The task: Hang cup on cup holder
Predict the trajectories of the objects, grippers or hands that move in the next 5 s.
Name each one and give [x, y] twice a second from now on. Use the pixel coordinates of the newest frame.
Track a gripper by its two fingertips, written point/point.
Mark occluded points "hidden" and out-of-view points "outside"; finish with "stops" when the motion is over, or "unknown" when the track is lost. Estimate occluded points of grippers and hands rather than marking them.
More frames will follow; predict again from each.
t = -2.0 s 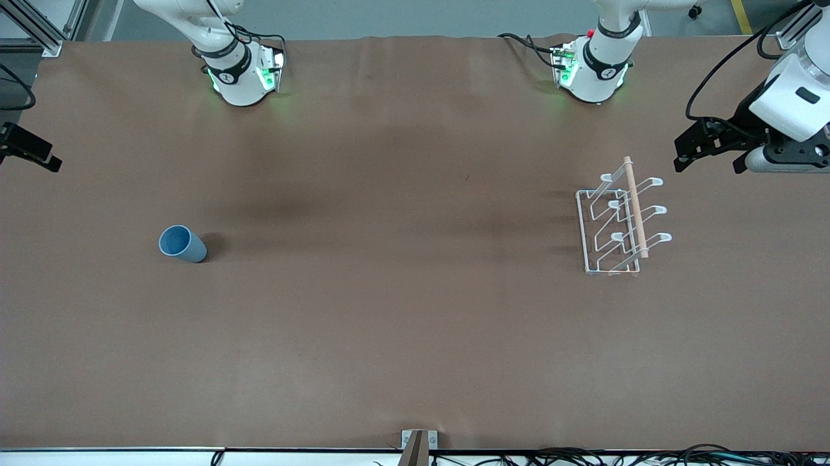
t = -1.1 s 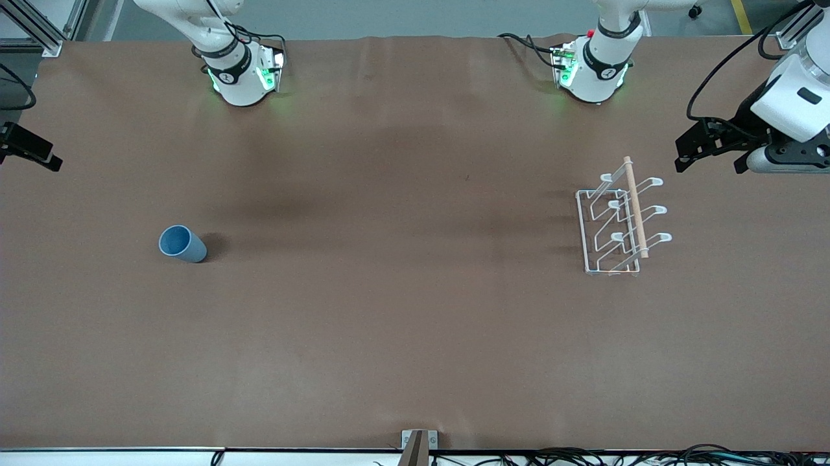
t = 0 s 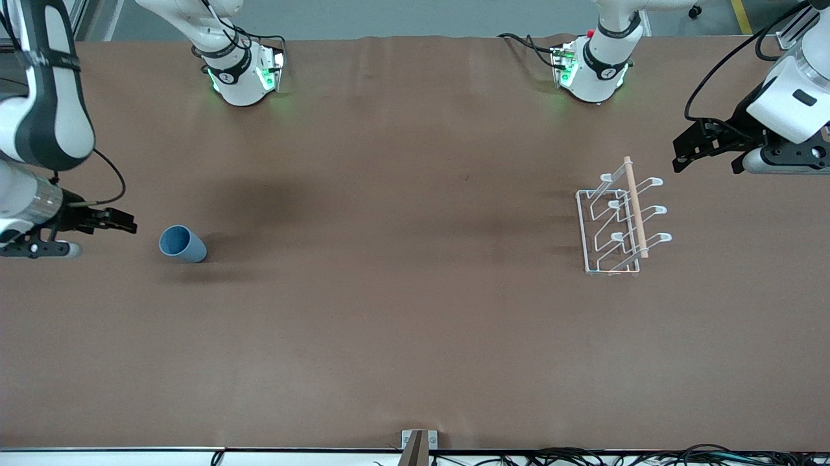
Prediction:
blue cup: [183, 243] [183, 243] [183, 243] [185, 243] [201, 241] [242, 232] [302, 210] [361, 188] [414, 168] stops
robot's left gripper: [677, 169]/[731, 170] [675, 169]/[730, 170] [675, 169]/[729, 170] [673, 170]/[727, 171] [673, 170]/[726, 172] [673, 171]/[726, 172] [674, 168]/[729, 176] [656, 158]/[713, 183] [590, 137]/[632, 175] [507, 126]/[531, 170] [464, 125]/[480, 168]
robot's right gripper: [91, 228]/[130, 228] [135, 243]/[169, 242] [147, 250]/[175, 249] [169, 247]/[170, 247] [163, 245]/[164, 245] [233, 234]/[235, 234] [326, 207]/[327, 207] [379, 179]/[380, 179] [407, 166]/[407, 166] stops

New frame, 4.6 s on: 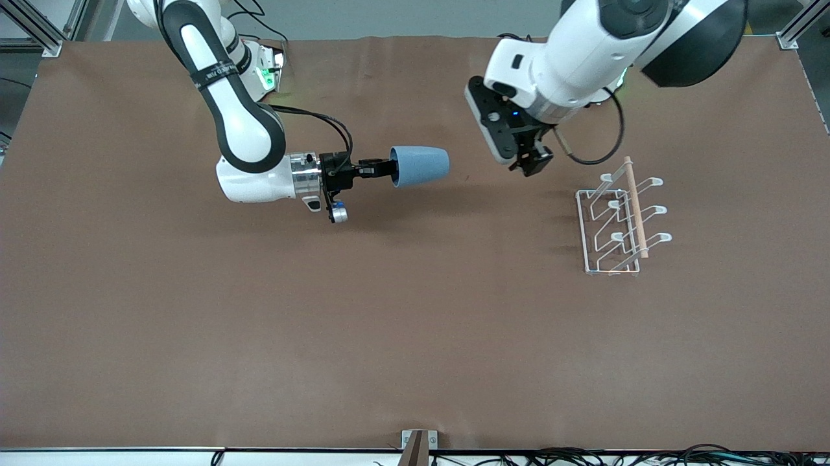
blue cup: [420, 166] [420, 166] [420, 166] [420, 166] [420, 166] [420, 166] [423, 166] [460, 173] [521, 181] [584, 189] [615, 207]
robot's left gripper: [491, 122]/[512, 166] [453, 125]/[467, 169] [429, 129]/[441, 172] [418, 139]/[429, 181] [416, 149]/[426, 188] [414, 152]/[422, 184] [412, 152]/[421, 184] [455, 153]/[466, 185] [520, 167]/[530, 198] [588, 178]/[595, 208] [635, 199]/[639, 230]
robot's right gripper: [412, 164]/[412, 164] [412, 164]/[412, 165] [412, 164]/[412, 165] [412, 164]/[412, 165] [412, 164]/[413, 164] [411, 166]/[411, 166] [409, 164]/[413, 166] [392, 169]/[400, 175] [293, 191]/[306, 197] [183, 218]/[215, 222] [78, 221]/[123, 227]

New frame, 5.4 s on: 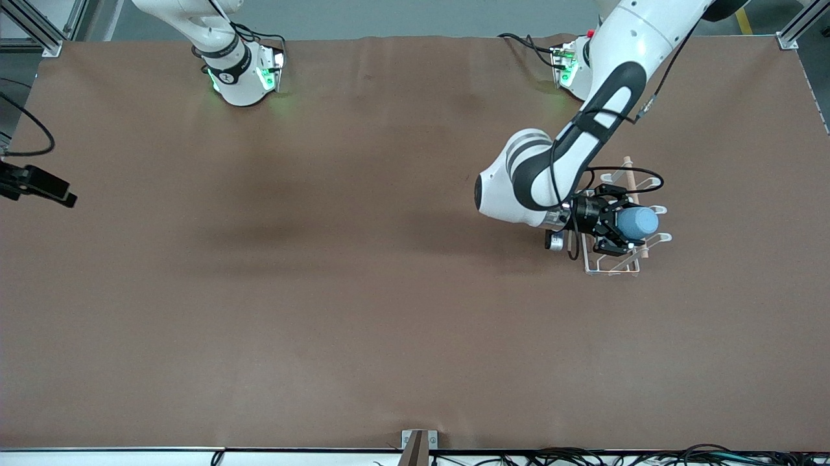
blue cup: [632, 224] [629, 230] [625, 231] [608, 242] stops
robot's left gripper: [644, 211]/[645, 243] [643, 216]/[642, 247] [641, 216]/[642, 246] [640, 214]/[644, 247] [641, 208]/[652, 245] [638, 204]/[668, 233] [625, 217]/[672, 234] [650, 225]/[703, 228] [710, 174]/[769, 175] [715, 140]/[773, 142] [720, 156]/[778, 156]
robot's right gripper: [20, 195]/[71, 202] outside/[52, 177] [4, 165]/[57, 173] stops

